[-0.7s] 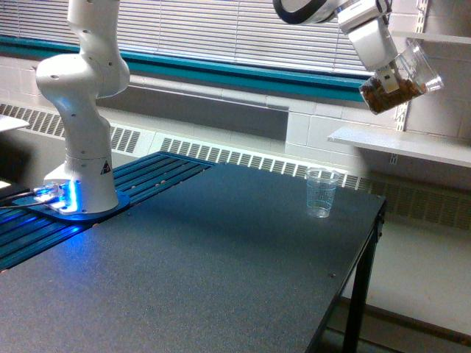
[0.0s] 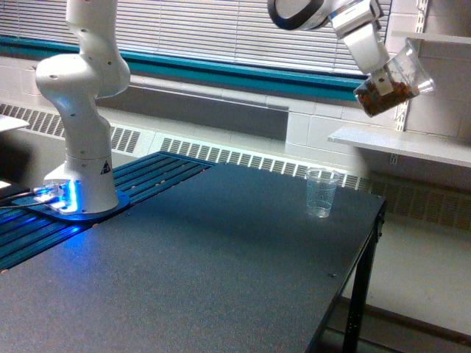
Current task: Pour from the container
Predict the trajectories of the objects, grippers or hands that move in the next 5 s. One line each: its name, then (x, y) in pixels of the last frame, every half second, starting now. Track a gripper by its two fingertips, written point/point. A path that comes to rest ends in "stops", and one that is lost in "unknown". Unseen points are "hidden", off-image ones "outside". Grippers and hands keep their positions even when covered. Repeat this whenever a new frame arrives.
clear plastic container: (394, 81) (374, 96) (355, 109) (340, 119) (325, 129) (309, 138) (299, 144) (296, 145) (298, 148) (304, 151) (309, 152)
brown beans: (383, 98) (363, 110) (344, 122) (329, 131) (313, 140) (298, 147) (288, 152) (285, 153) (288, 156) (294, 159) (298, 160)
gripper: (390, 93)/(390, 92) (367, 107)/(367, 106) (349, 117)/(349, 116) (332, 129)/(331, 128) (319, 135)/(318, 135) (304, 144)/(302, 143) (294, 147)/(292, 147) (291, 149)/(289, 148) (293, 152)/(291, 152) (300, 155)/(297, 154) (306, 155)/(304, 155)

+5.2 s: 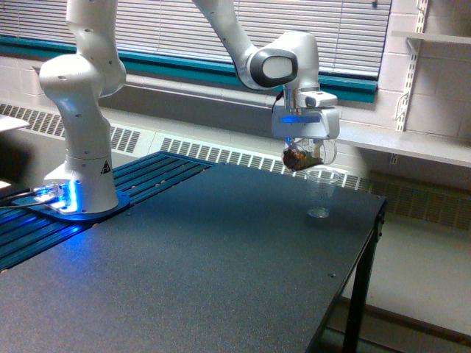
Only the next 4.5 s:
clear plastic container: (310, 153) (309, 152) (311, 150) (309, 149) (308, 149) (310, 146) stops
brown beans: (300, 160) (299, 160) (301, 157) (304, 163) (309, 181) (315, 197) (318, 204) stops
gripper: (306, 156)/(303, 156) (305, 156)/(302, 156) (306, 154)/(304, 154) (305, 153)/(302, 153) (305, 152)/(302, 152) (306, 149)/(303, 149) (308, 147)/(305, 147) stops

